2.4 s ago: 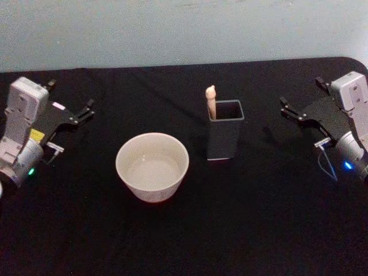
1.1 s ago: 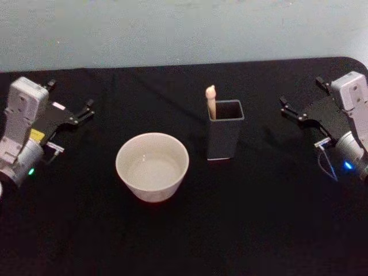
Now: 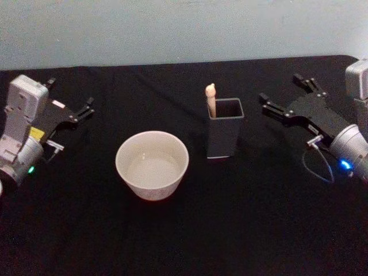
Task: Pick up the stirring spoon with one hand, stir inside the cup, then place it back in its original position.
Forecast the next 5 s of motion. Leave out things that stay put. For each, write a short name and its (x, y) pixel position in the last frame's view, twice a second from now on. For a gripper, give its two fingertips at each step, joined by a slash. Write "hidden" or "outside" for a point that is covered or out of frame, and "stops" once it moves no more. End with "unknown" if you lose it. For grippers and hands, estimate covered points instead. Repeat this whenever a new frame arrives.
metal spoon with beige handle: (214, 118) (214, 118) (214, 118) (214, 118) (214, 118) (214, 118) (214, 118) (214, 119) (216, 114) (219, 107) (222, 100)
robot's right gripper: (263, 95)/(295, 76) (230, 104)/(259, 83) (206, 108)/(233, 88) (195, 102)/(222, 82) (191, 99)/(217, 79) (189, 103)/(215, 82) (190, 102)/(215, 82) (196, 97)/(209, 86) (201, 94)/(206, 90) (201, 92)/(206, 88) (207, 77)/(212, 74)

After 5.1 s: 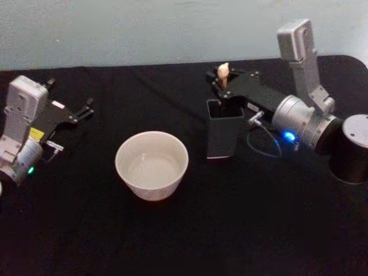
metal spoon with beige handle: (223, 98) (230, 82) (229, 70) (205, 73) (177, 94) (163, 115) (159, 132) (158, 143) (160, 146) stops
robot's right gripper: (210, 73)/(215, 69) (222, 50)/(227, 46) (221, 35)/(227, 31) (200, 37)/(205, 33) (160, 65)/(165, 59) (146, 87)/(151, 82) (144, 106)/(149, 100) (144, 117)/(149, 111) (146, 122)/(151, 116) stops

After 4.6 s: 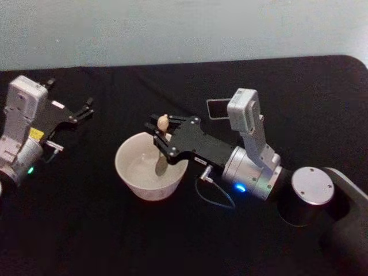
metal spoon with beige handle: (162, 147) (160, 145) (164, 147) (166, 154) (157, 160) (152, 154) (158, 147) (164, 149) (162, 155) (153, 158) (146, 148)
robot's right gripper: (148, 123)/(153, 118) (147, 122)/(151, 117) (151, 124)/(155, 119) (154, 131)/(158, 125) (141, 138)/(146, 132) (135, 131)/(139, 125) (145, 121)/(150, 115) (150, 122)/(155, 117) (150, 132)/(154, 126) (136, 137)/(140, 131) (129, 125)/(134, 120)

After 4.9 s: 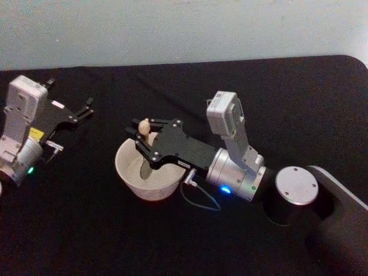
metal spoon with beige handle: (145, 151) (152, 136) (161, 137) (165, 145) (158, 159) (146, 160) (147, 148) (157, 145) (160, 140) (160, 122) (168, 98)
robot's right gripper: (129, 128)/(134, 122) (138, 113)/(143, 107) (149, 113)/(154, 108) (153, 121)/(157, 116) (144, 138)/(148, 132) (127, 138)/(132, 132) (130, 123)/(134, 118) (144, 119)/(149, 113) (147, 116)/(151, 111) (147, 96)/(152, 90) (155, 70)/(161, 64)

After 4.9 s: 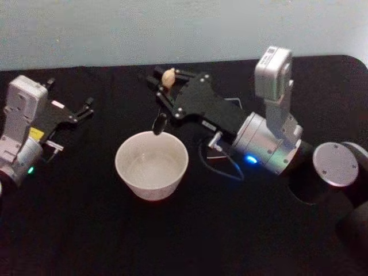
metal spoon with beige handle: (163, 103) (189, 77) (216, 67) (227, 75) (228, 84) (226, 98) (226, 112) (225, 118) (224, 123) (218, 120) (217, 119)
robot's right gripper: (151, 76)/(156, 70) (180, 47)/(186, 41) (209, 36)/(215, 32) (222, 42)/(229, 38) (224, 52)/(230, 48) (220, 66)/(226, 62) (221, 82)/(227, 78) (220, 88)/(226, 85) (219, 89)/(226, 84) (210, 92)/(233, 79) (206, 95)/(238, 77)

